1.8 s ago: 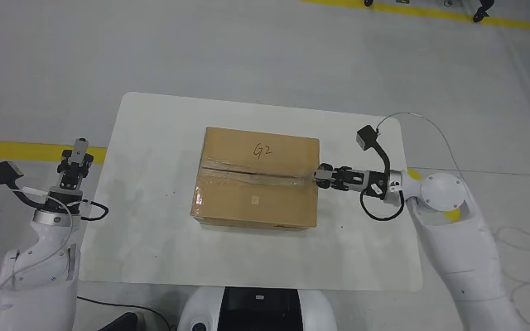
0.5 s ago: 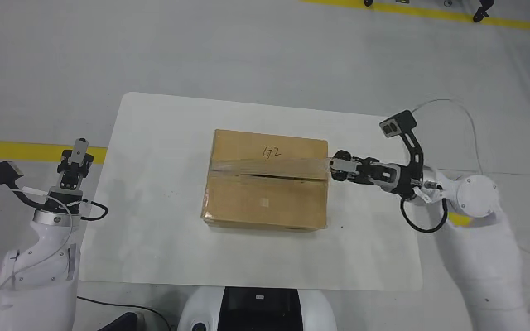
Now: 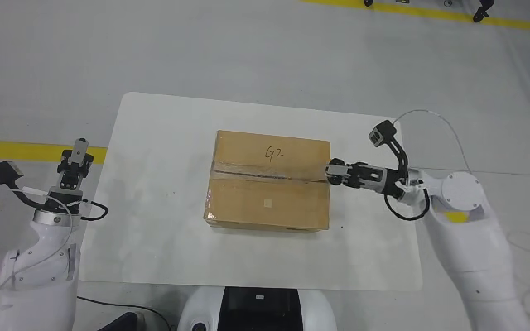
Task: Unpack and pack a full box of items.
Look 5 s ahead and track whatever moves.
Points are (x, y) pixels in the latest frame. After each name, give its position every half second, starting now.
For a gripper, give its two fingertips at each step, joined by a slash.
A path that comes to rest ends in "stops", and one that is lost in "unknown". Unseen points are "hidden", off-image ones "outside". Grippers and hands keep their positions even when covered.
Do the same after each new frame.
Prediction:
right gripper: (325, 169)/(326, 171) (328, 171)/(329, 174) (326, 175)/(327, 178) (334, 167)/(336, 176) (342, 159)/(344, 174) (326, 155)/(329, 165) (288, 159)/(290, 163) (257, 166)/(259, 168) (234, 171)/(236, 173) (216, 171)/(219, 172) (212, 170)/(214, 172)

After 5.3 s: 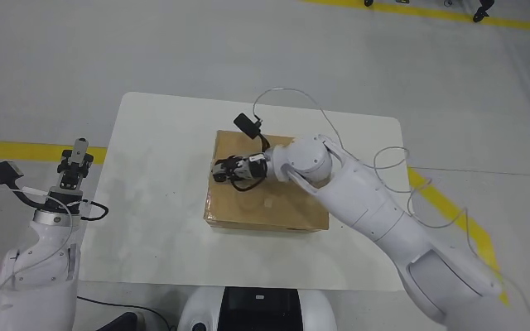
right gripper: (211, 171)/(214, 173) (227, 171)/(229, 173) (251, 169)/(253, 171) (268, 173)/(271, 175) (286, 175)/(287, 177) (306, 173)/(307, 175) (321, 175)/(322, 178) (333, 179)/(334, 182) (354, 171)/(355, 174) (379, 167)/(379, 170) (400, 163)/(398, 168)

